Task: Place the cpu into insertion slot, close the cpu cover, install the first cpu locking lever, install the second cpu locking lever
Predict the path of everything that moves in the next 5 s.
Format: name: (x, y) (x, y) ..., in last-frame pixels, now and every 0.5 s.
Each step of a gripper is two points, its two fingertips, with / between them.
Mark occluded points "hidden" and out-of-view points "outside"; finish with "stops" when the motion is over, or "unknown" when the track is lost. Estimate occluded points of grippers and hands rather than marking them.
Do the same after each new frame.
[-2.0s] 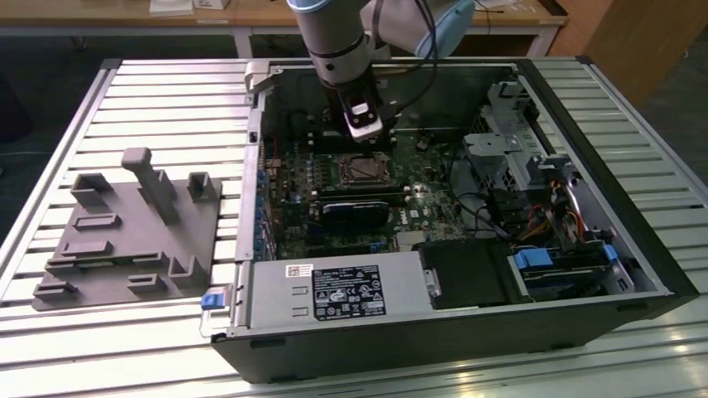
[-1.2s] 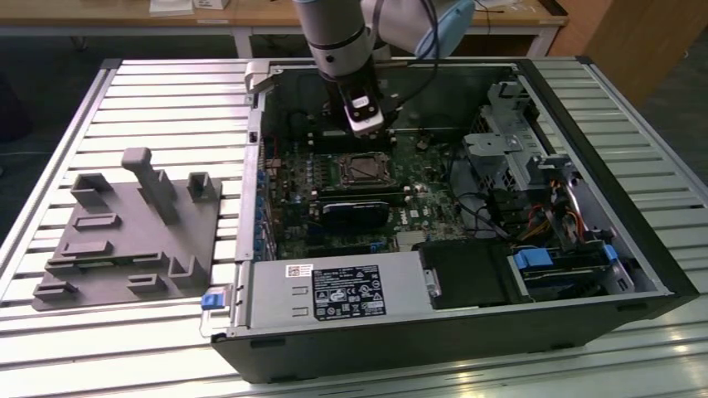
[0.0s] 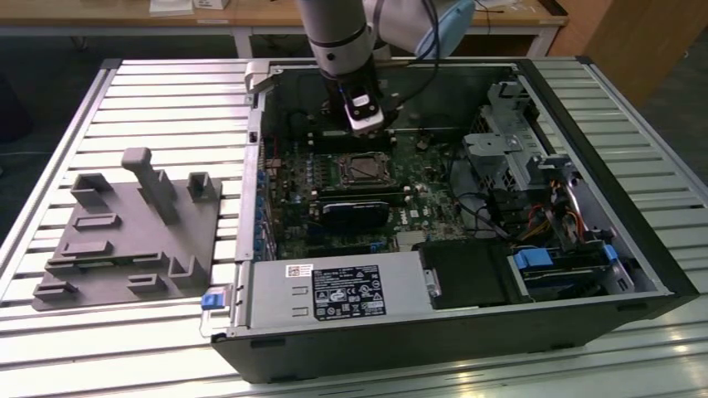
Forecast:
gripper: (369, 150)/(369, 150) (366, 152)/(366, 152) (363, 155)/(363, 155) (364, 159)/(364, 159) (365, 162)/(364, 162) (365, 166)/(365, 166) (366, 168)/(366, 168) (366, 166)/(366, 166) (367, 162)/(366, 162) stops

